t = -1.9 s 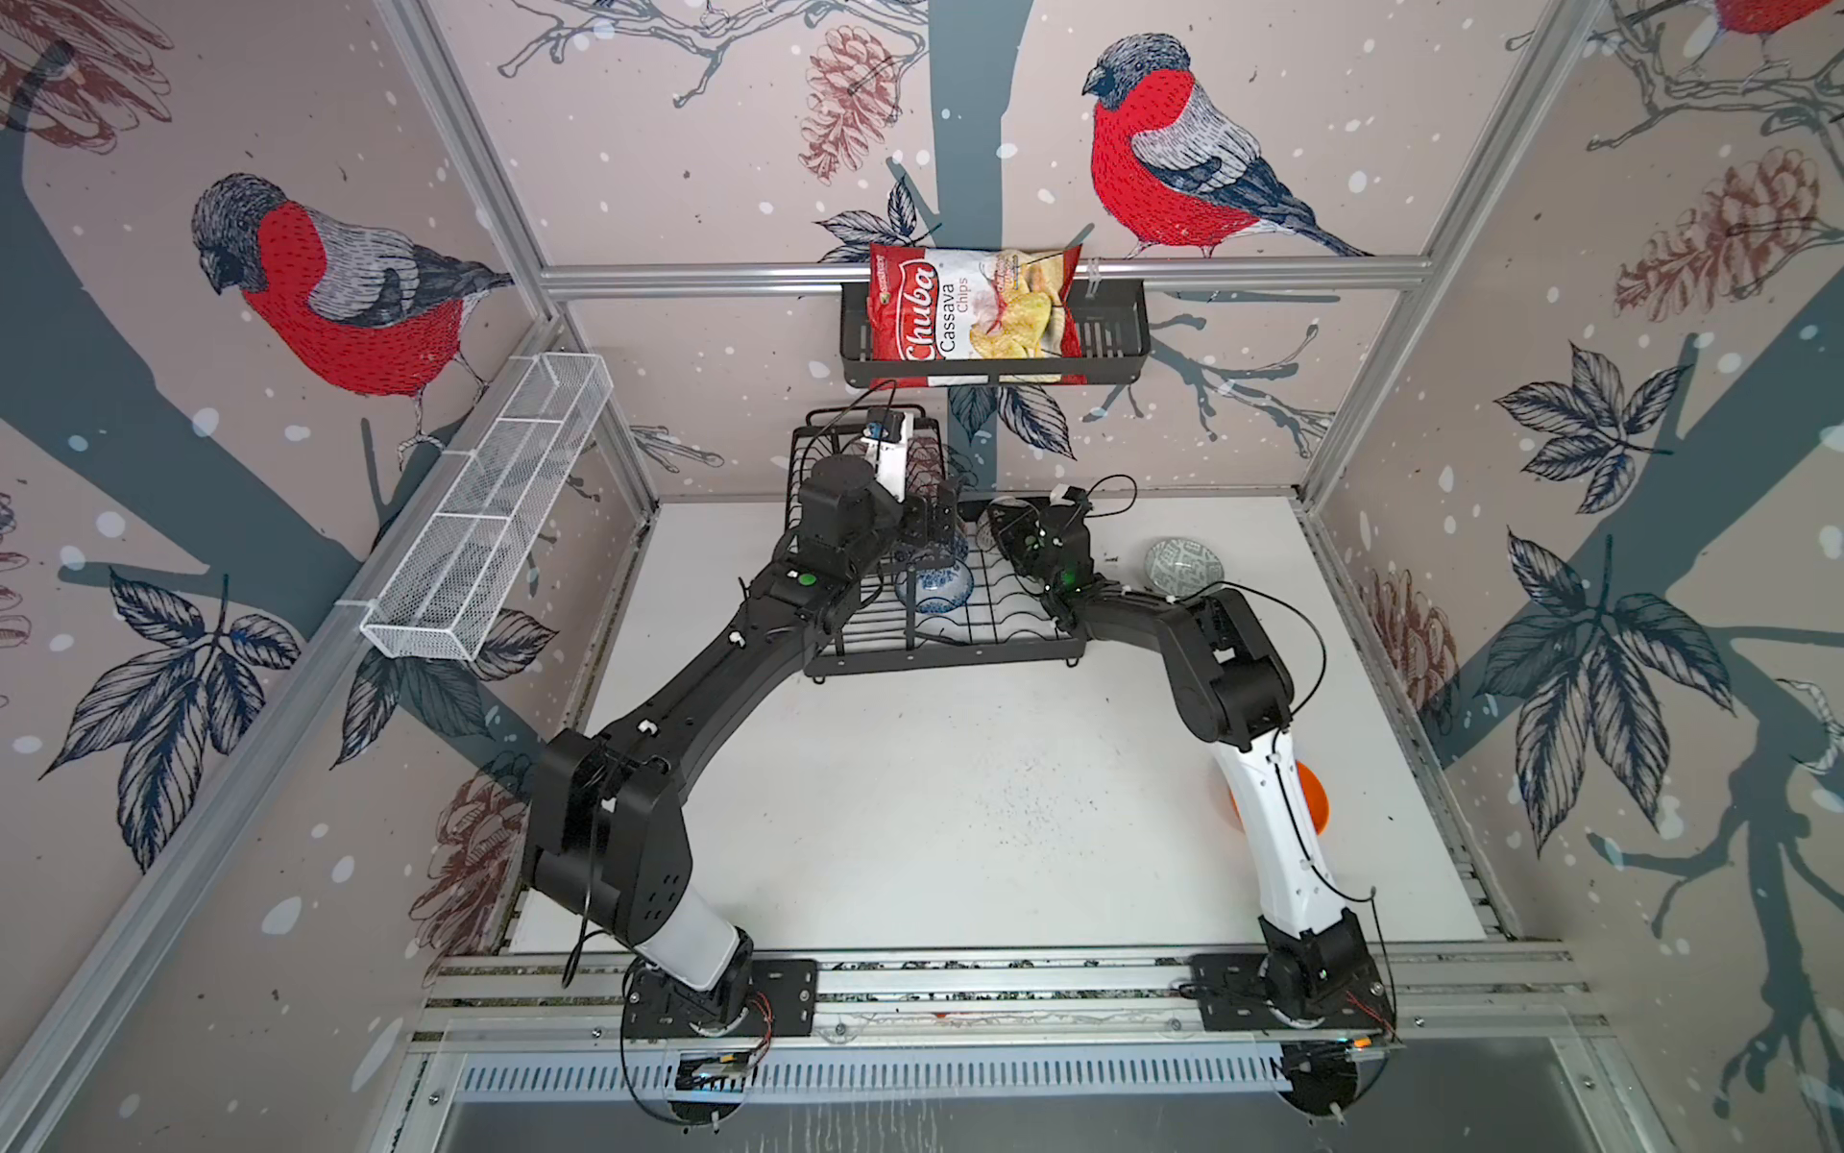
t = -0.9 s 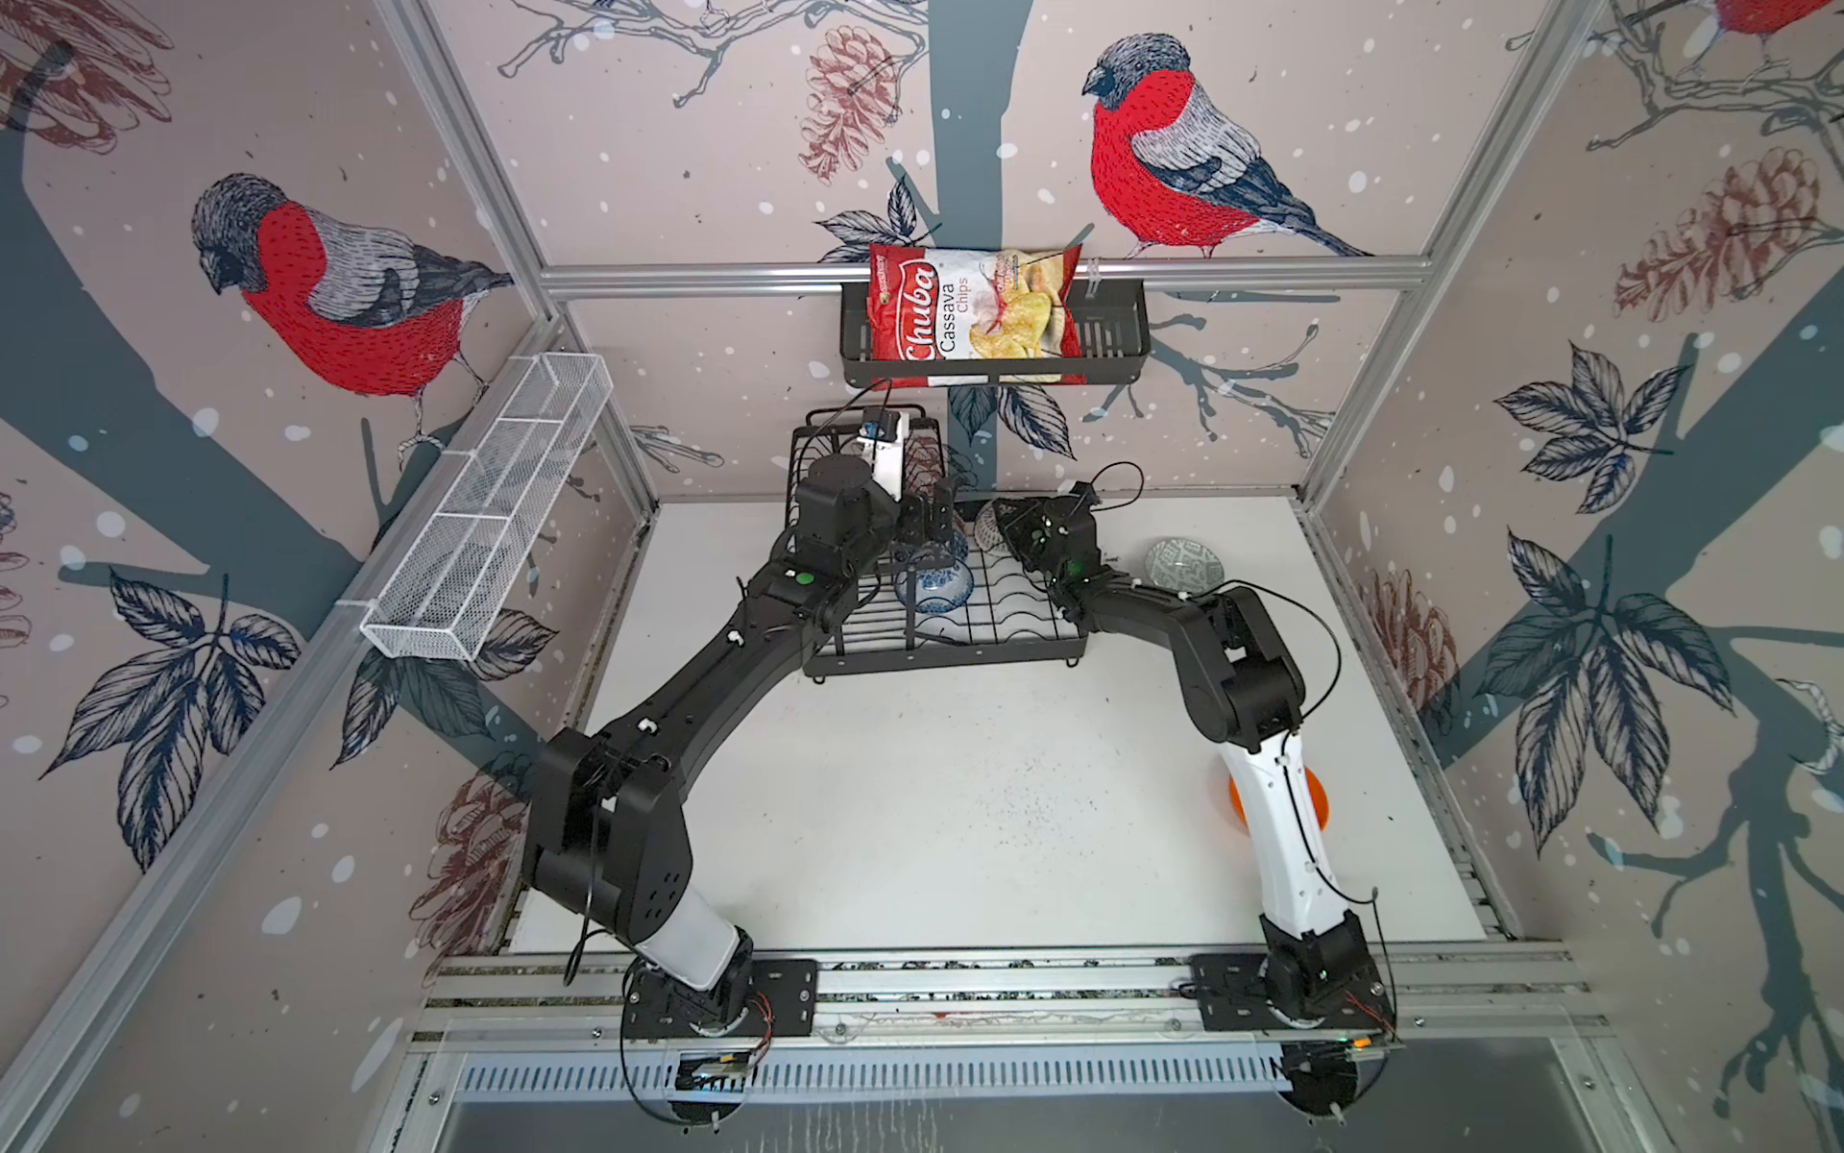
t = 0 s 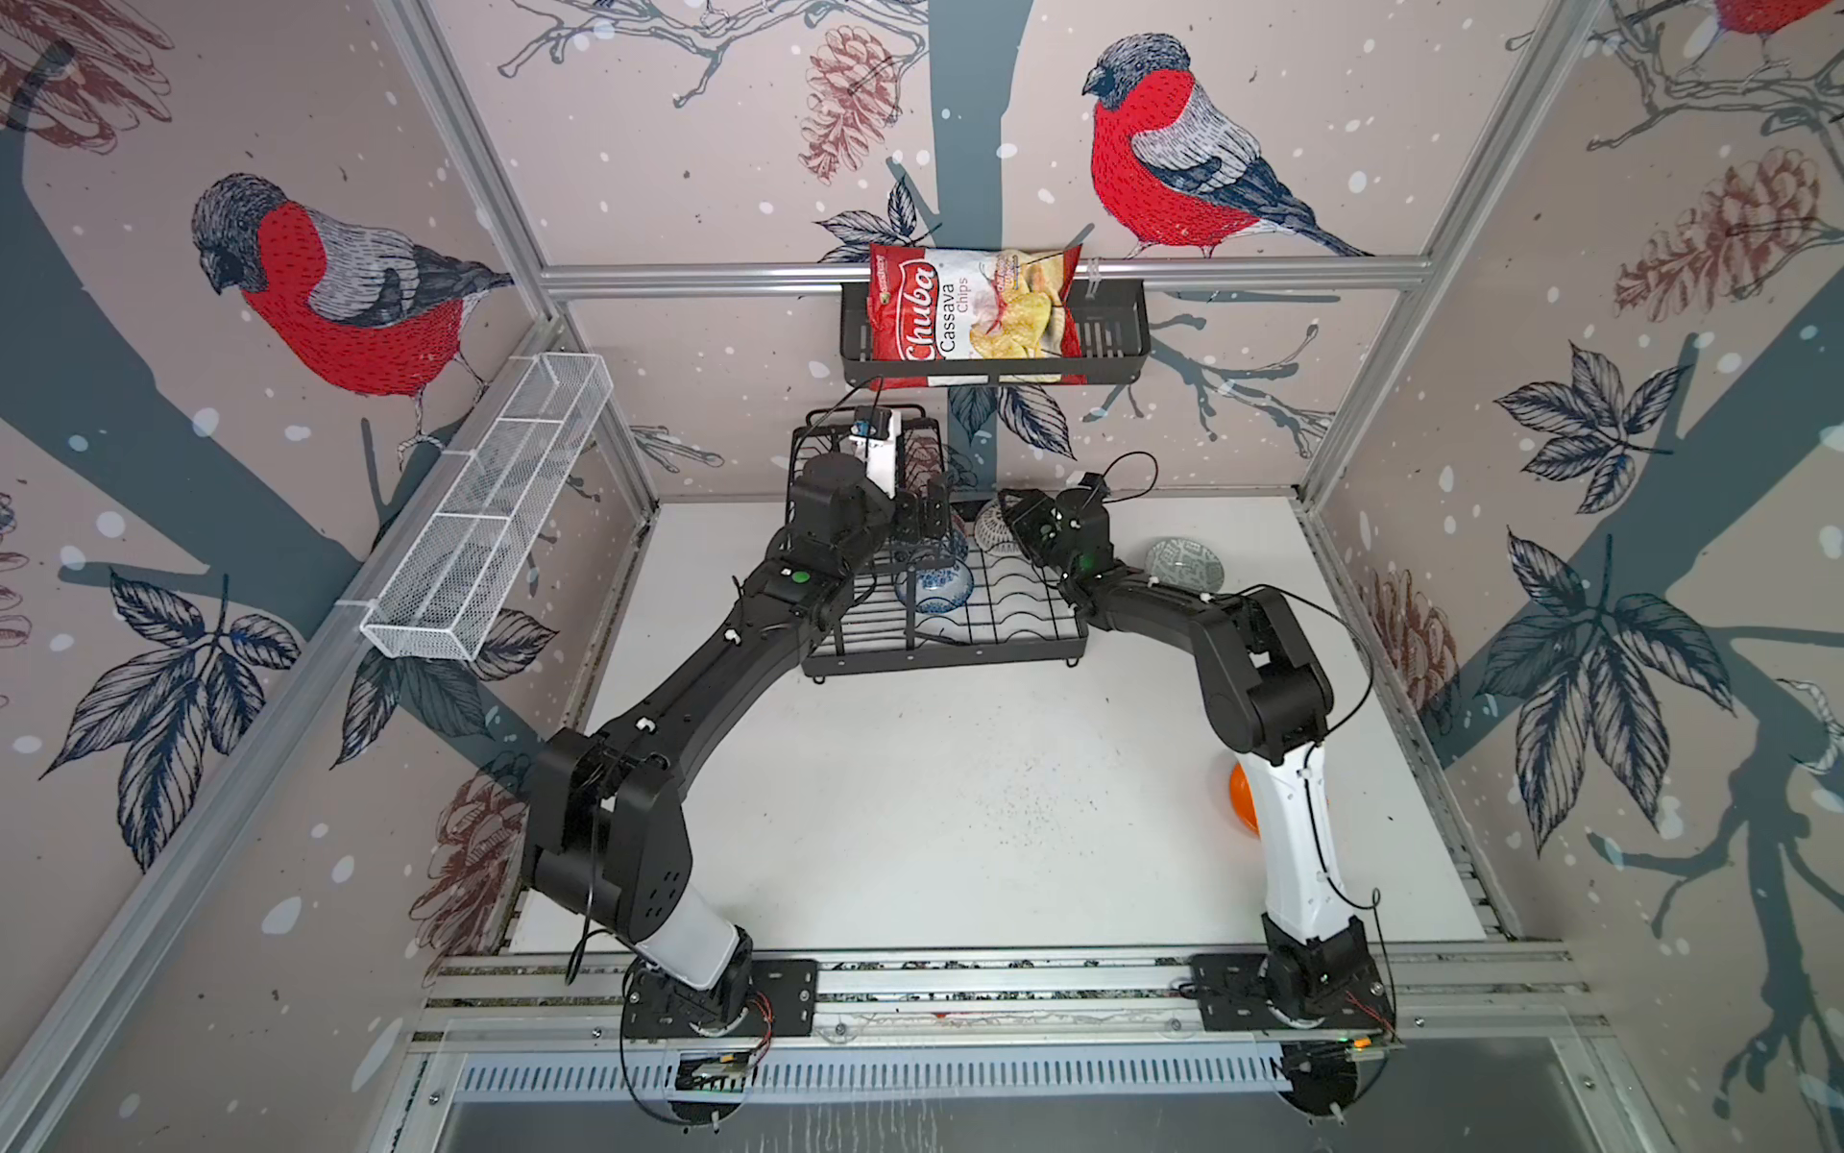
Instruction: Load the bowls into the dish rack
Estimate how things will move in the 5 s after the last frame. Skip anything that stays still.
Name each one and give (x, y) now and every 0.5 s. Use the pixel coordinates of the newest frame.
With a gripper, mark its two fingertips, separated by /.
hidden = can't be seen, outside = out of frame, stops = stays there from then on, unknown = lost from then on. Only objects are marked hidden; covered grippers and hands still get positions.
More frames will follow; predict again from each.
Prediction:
green patterned bowl: (1181, 568) (1181, 568) hidden hidden (1181, 568) (1181, 568) (1176, 576) (1150, 583) (1129, 589) (1110, 599) (1096, 605)
robot's left gripper: (881, 460)/(950, 474) (881, 458)/(950, 471) (943, 479)/(1009, 501) (1051, 543)/(1114, 585) (1078, 572)/(1138, 618) (1073, 572)/(1134, 616) (1069, 576)/(1129, 621) (1052, 564)/(1116, 600) (1038, 581)/(1100, 601) (1044, 591)/(1088, 602) (1064, 595)/(1080, 599)
robot's right gripper: (1000, 491)/(1011, 508) (1033, 476)/(1060, 501) (1101, 489)/(1154, 521) (1196, 555)/(1248, 596) (1190, 578)/(1235, 615) (1189, 586)/(1218, 609) (1198, 597)/(1200, 599) (1153, 604)/(1155, 606) (1157, 597)/(1159, 599) (1139, 602)/(1142, 603) (1131, 607)/(1135, 608)

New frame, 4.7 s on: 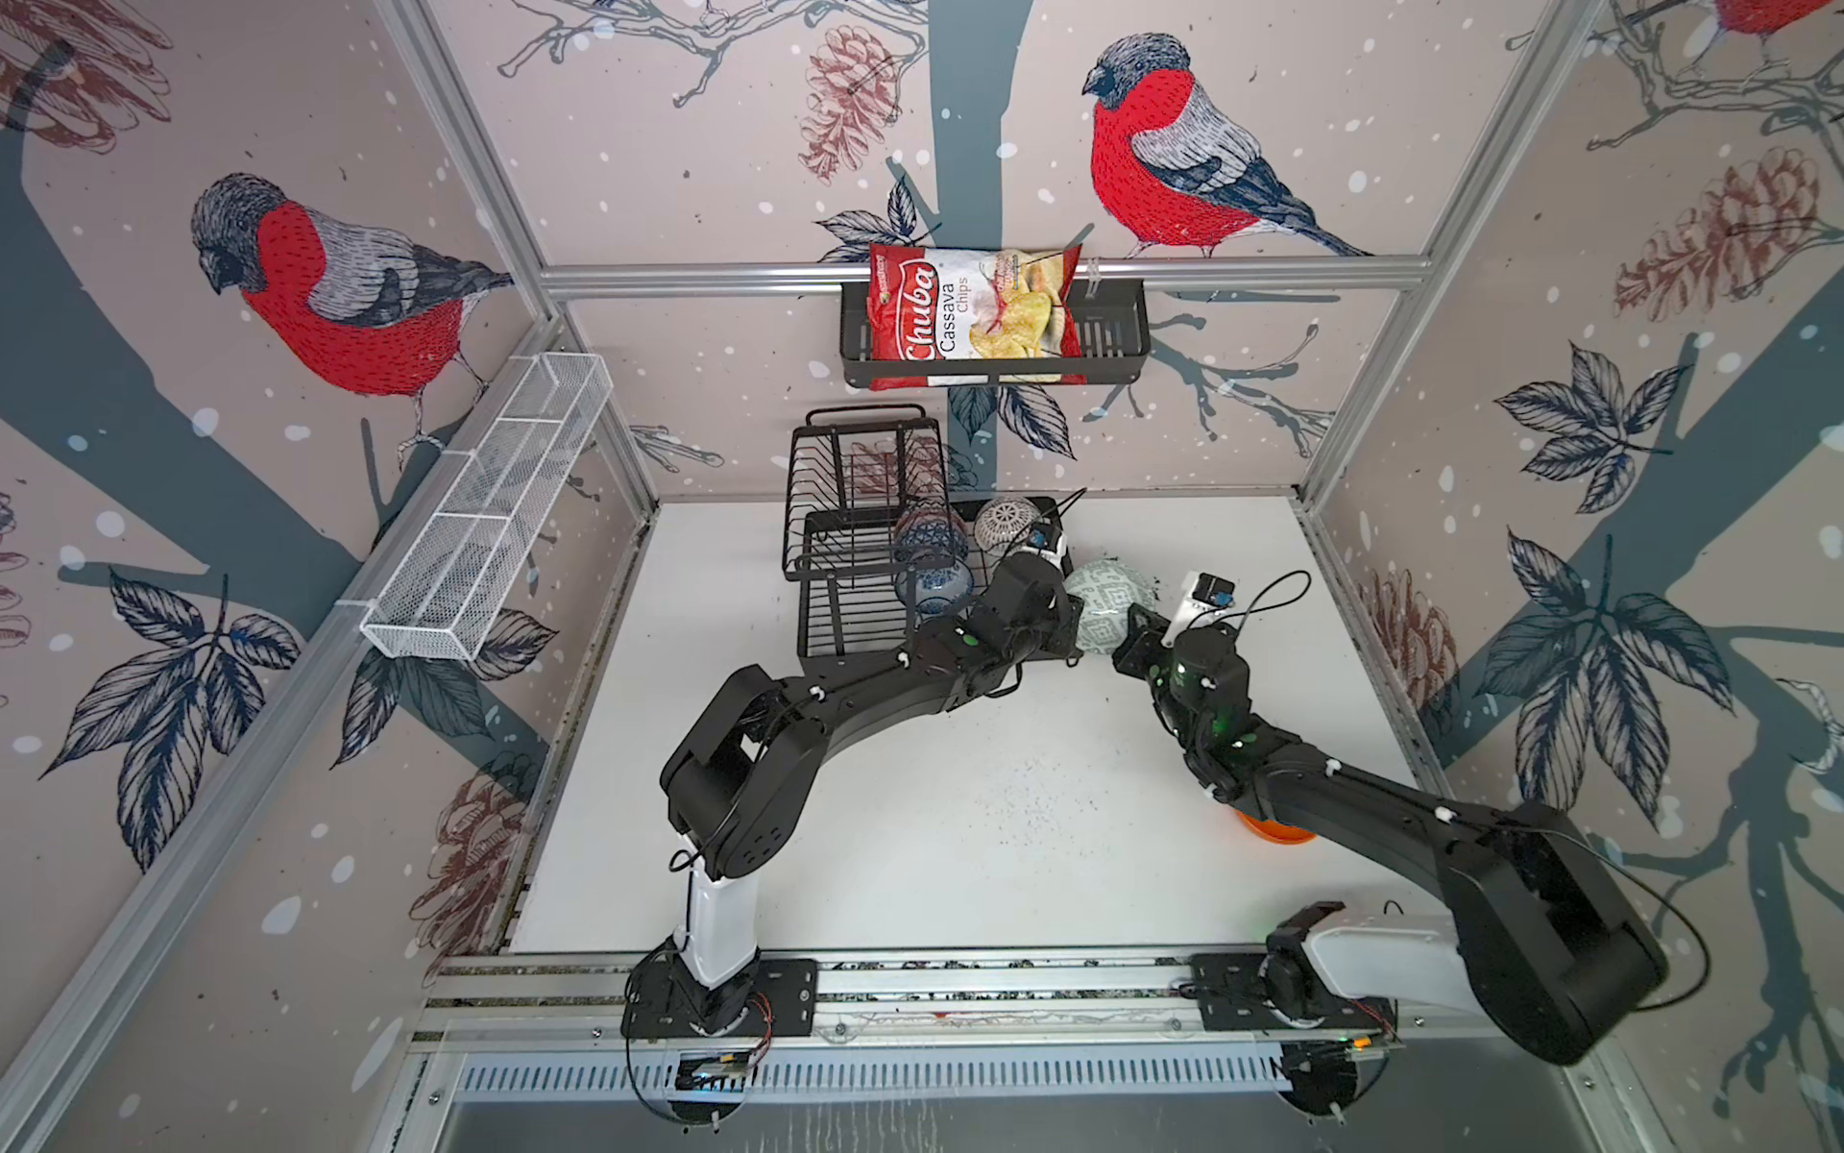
green patterned bowl: (1098, 605) (1095, 605) (1080, 602) (1054, 578) (1026, 562) (1016, 556) (1009, 548) (1006, 541) (1006, 538) (1024, 528) (1062, 515)
robot's left gripper: (1049, 595)/(1081, 603) (1068, 593)/(1070, 593) (1049, 589)/(1054, 590) (1013, 569)/(1019, 570) (979, 550)/(985, 551) (967, 547)/(973, 548) (969, 547)/(975, 548) (966, 552)/(972, 553) (966, 550)/(973, 550) (960, 544)/(1001, 550) (957, 533)/(1037, 552)
robot's right gripper: (1135, 607)/(1138, 608) (1128, 607)/(1132, 608) (1116, 599)/(1129, 602) (1114, 552)/(1154, 574) (1122, 512)/(1146, 557) (1068, 516)/(1073, 563) (1029, 514)/(1027, 549) (1023, 516)/(1020, 525) (1021, 520)/(1020, 523) (1038, 513)/(1037, 515) (1066, 494)/(1066, 496)

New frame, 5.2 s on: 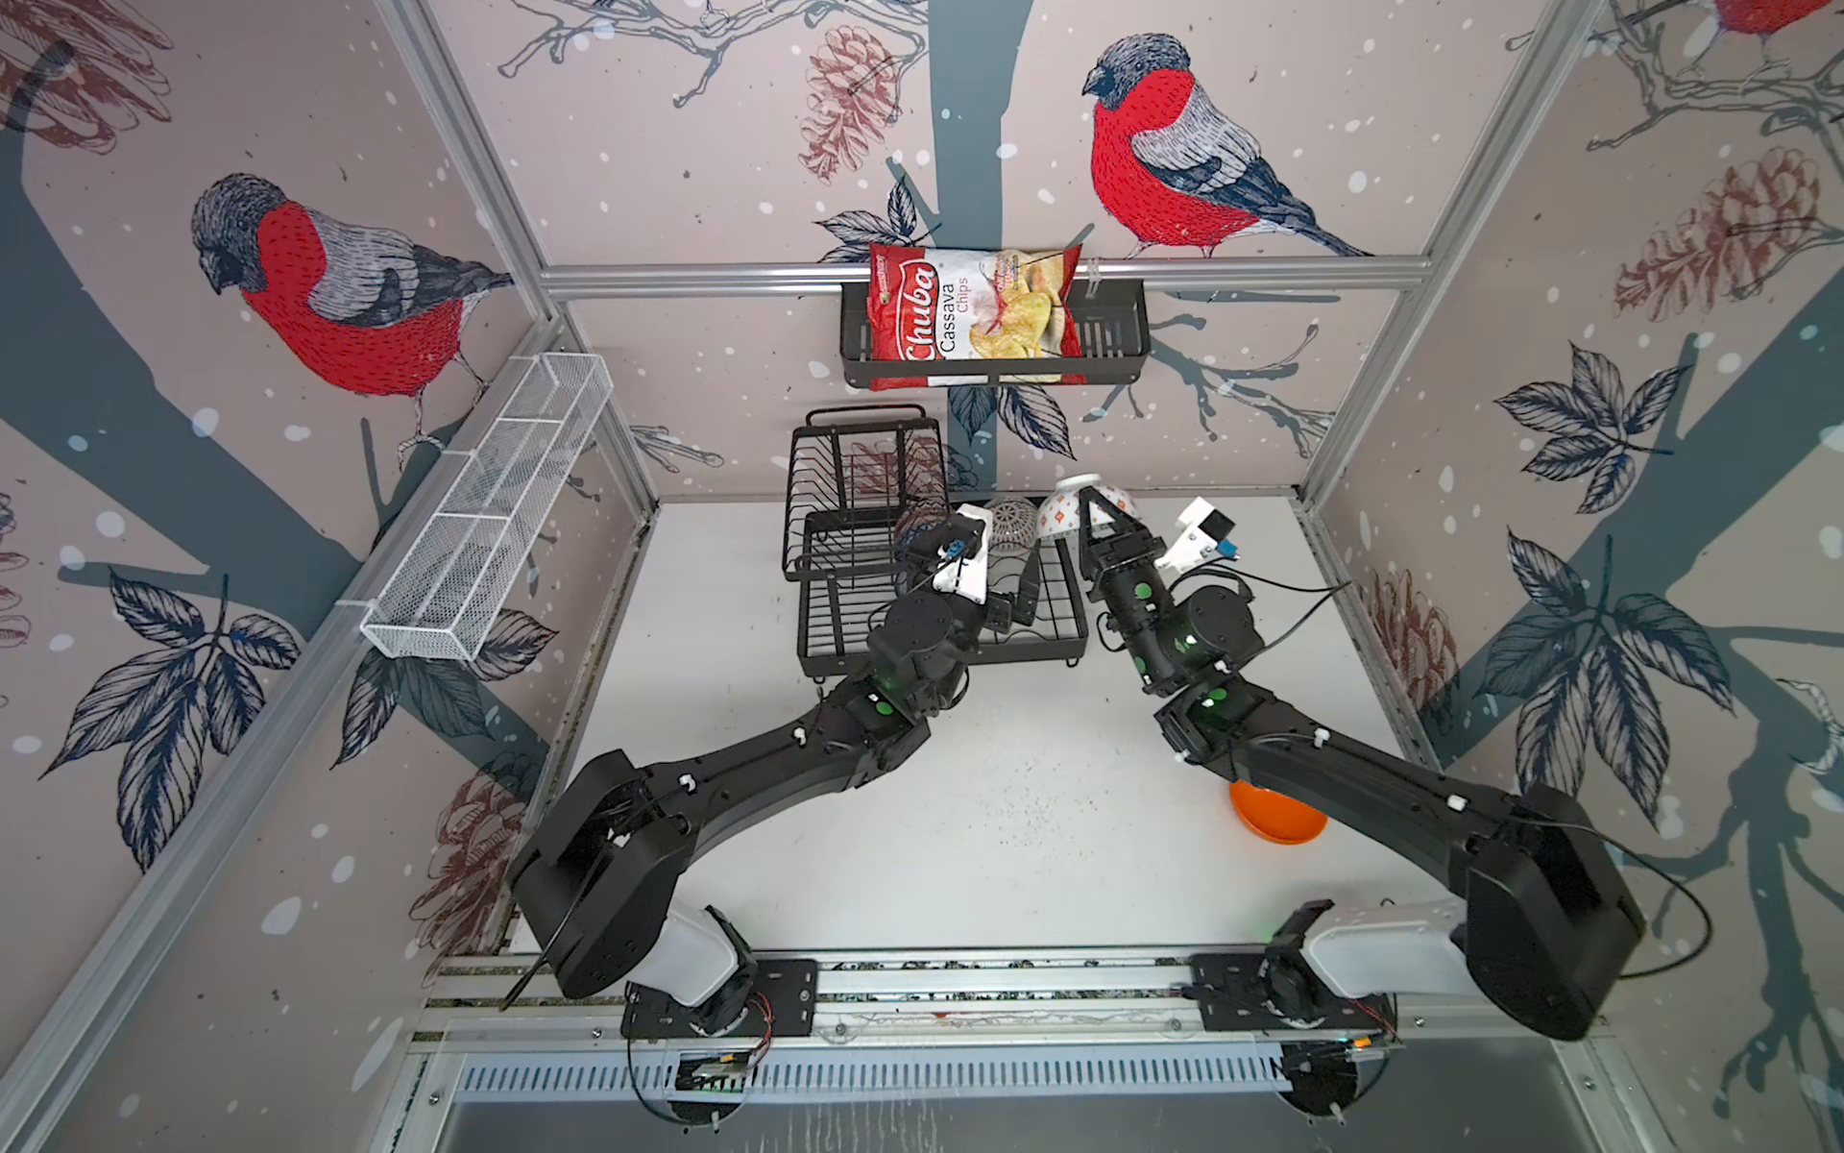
green patterned bowl: (1078, 510) (1112, 502) (1081, 509) (1055, 504) (1043, 509) (1032, 513) (1022, 517) stops
robot's left gripper: (957, 518)/(1035, 541) (964, 472)/(1041, 502) (924, 473)/(996, 497) (884, 485)/(954, 502) stops
robot's right gripper: (1085, 490)/(1085, 492) (1104, 484)/(1105, 486) (1064, 494)/(1065, 496) (1035, 484)/(1037, 486) (1029, 495)/(1030, 497) (1012, 508)/(1013, 510) (997, 512)/(999, 514) stops

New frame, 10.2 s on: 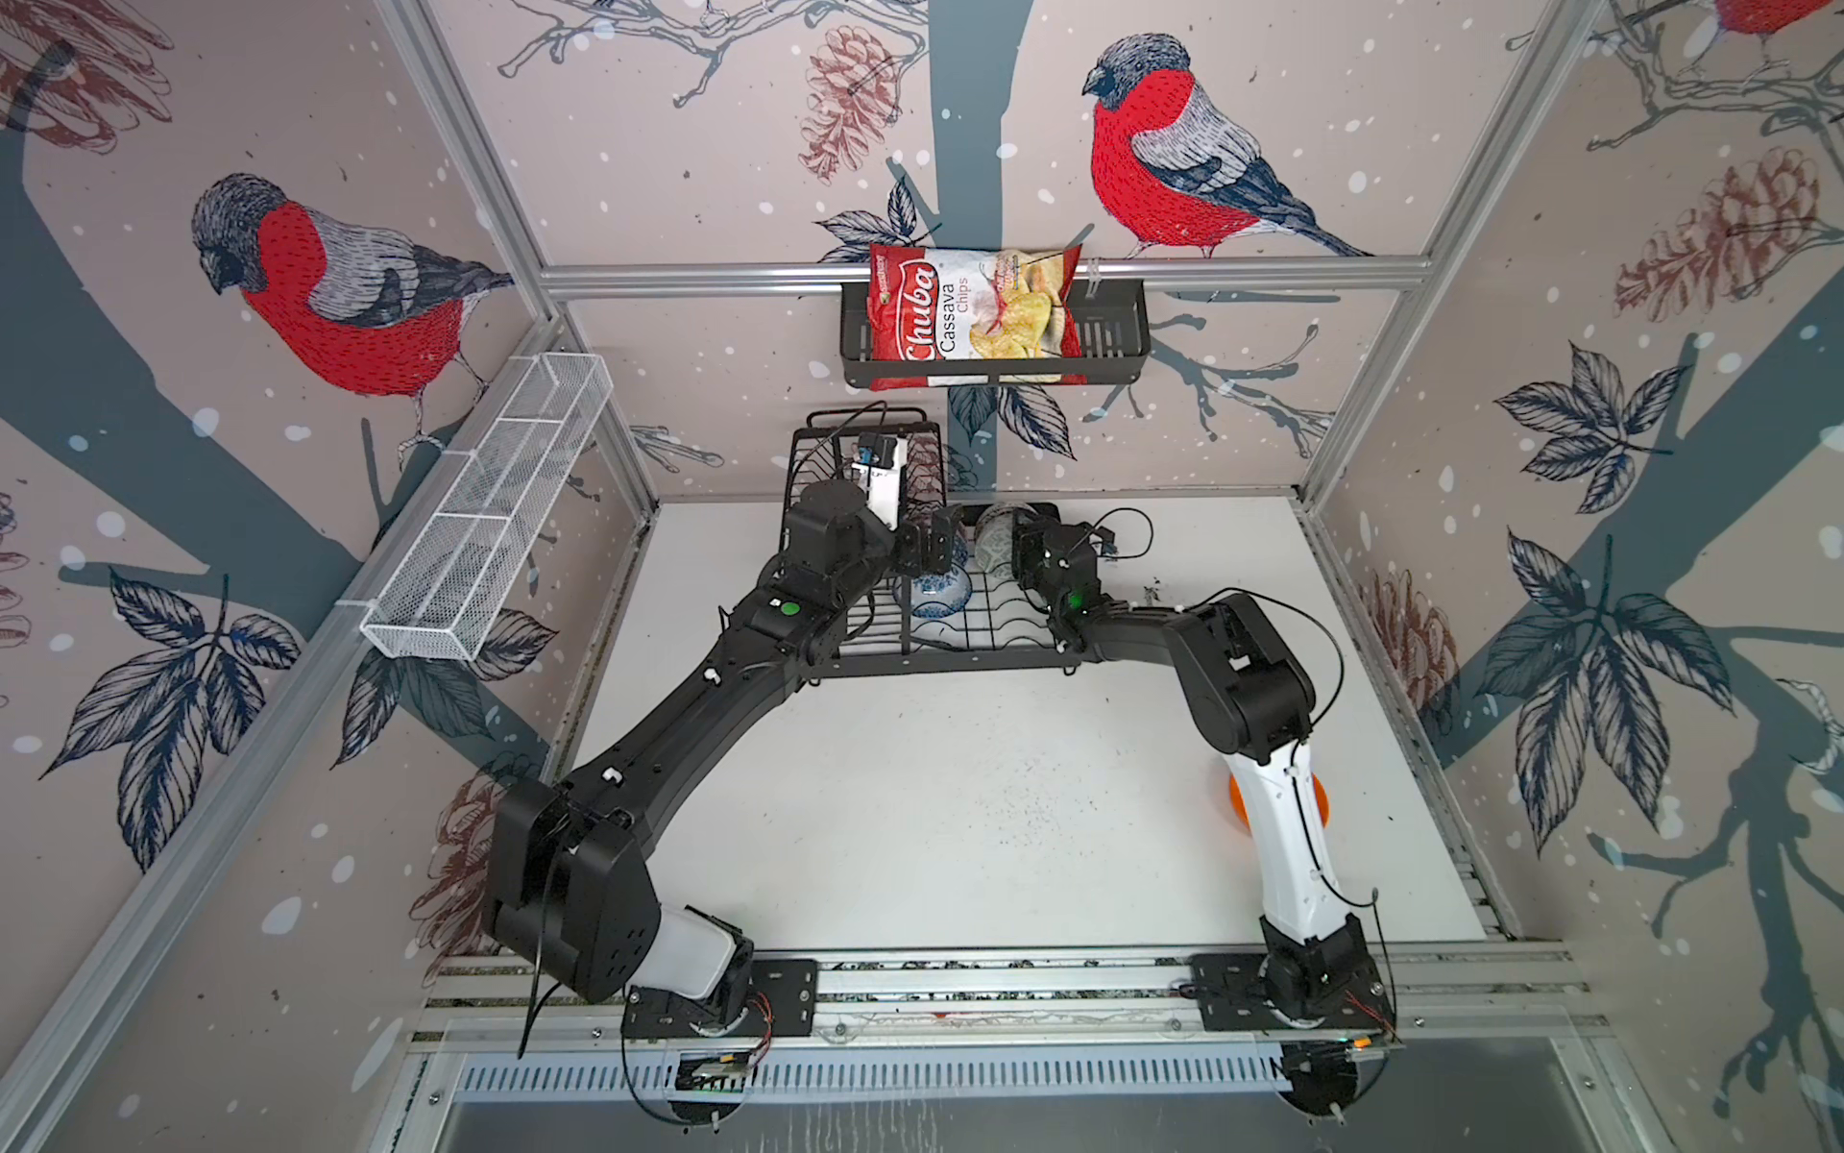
orange bowl: (1276, 796) (1276, 796) (1276, 796) (1276, 796) (1276, 796) (1276, 796) (1276, 796) (1276, 796) (1276, 796) (1263, 779) (1237, 747)
robot's left gripper: (890, 491)/(958, 508) (890, 491)/(959, 508) (891, 491)/(959, 508) (890, 492)/(958, 509) (879, 488)/(950, 506) (962, 497)/(1033, 528) (1037, 558)/(1109, 597) (1065, 625)/(1135, 666) (1067, 633)/(1137, 674) (1080, 623)/(1150, 666) (1050, 609)/(1117, 645)
robot's right gripper: (1017, 509)/(1017, 530) (1022, 503)/(1022, 526) (1023, 503)/(1024, 532) (1029, 489)/(1033, 536) (1047, 491)/(1064, 540) (1104, 510)/(1144, 557) (1188, 595)/(1237, 647) (1233, 672)/(1283, 731) (1227, 727)/(1276, 789) (1215, 715)/(1254, 762) (1180, 702)/(1208, 733)

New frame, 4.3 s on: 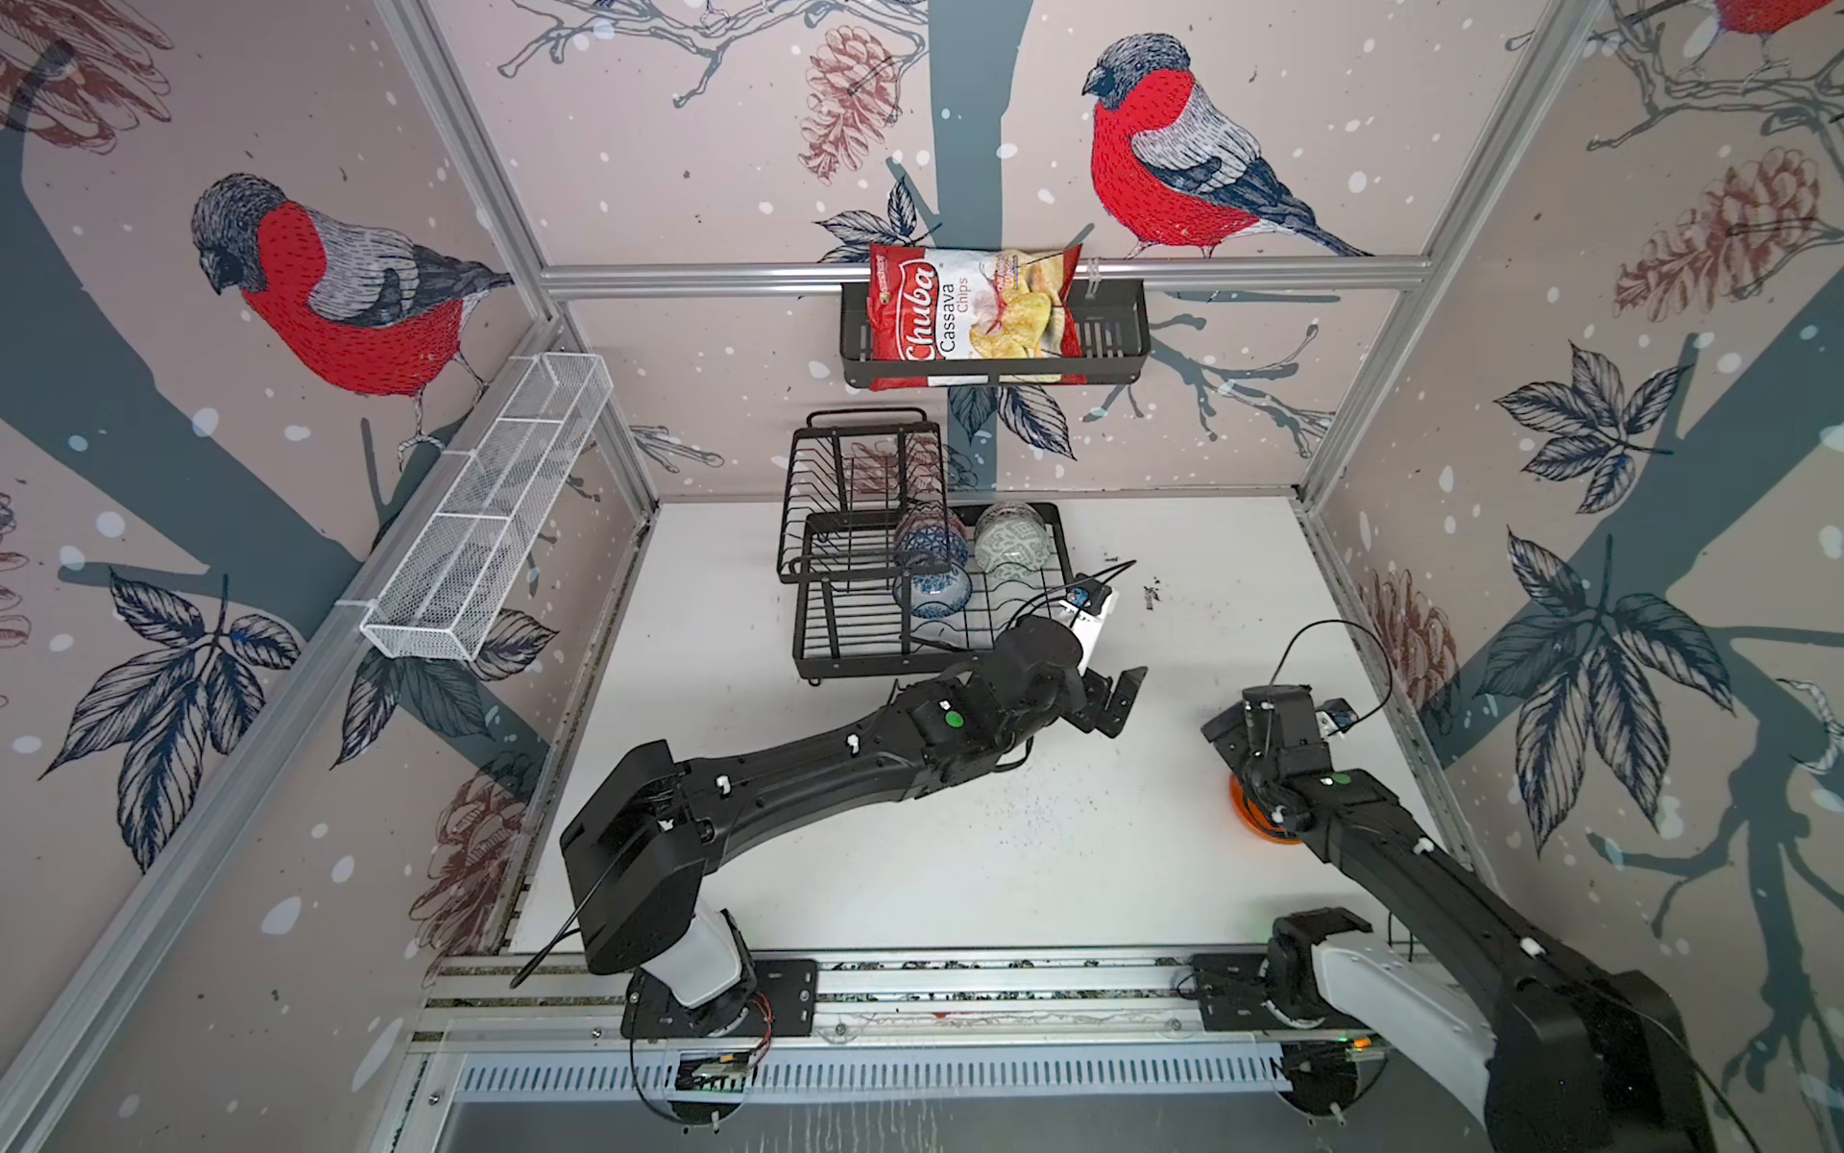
orange bowl: (1276, 796) (1242, 755) (1230, 735) (1230, 733) (1225, 720) (1180, 693) (1153, 679) (1154, 677) (1155, 675) (1144, 654) (1155, 551)
robot's left gripper: (1073, 630)/(1143, 671) (1061, 615)/(1129, 652) (1057, 604)/(1122, 639) (1053, 637)/(1114, 671) (1054, 633)/(1115, 667) (1045, 621)/(1107, 653) (1022, 608)/(1082, 628) (1026, 611)/(1086, 631) (1029, 614)/(1088, 634) (1030, 617)/(1089, 636) (1022, 540)/(1085, 557)
robot's right gripper: (1223, 720)/(1267, 776) (1193, 710)/(1223, 743) (1170, 675)/(1198, 704) (1185, 682)/(1214, 709) (1187, 694)/(1200, 704) (1131, 667)/(1136, 670) (1109, 648)/(1132, 662) (1174, 668)/(1212, 687) (1168, 683)/(1193, 694) (1175, 668)/(1176, 668) (1191, 564)/(1194, 565)

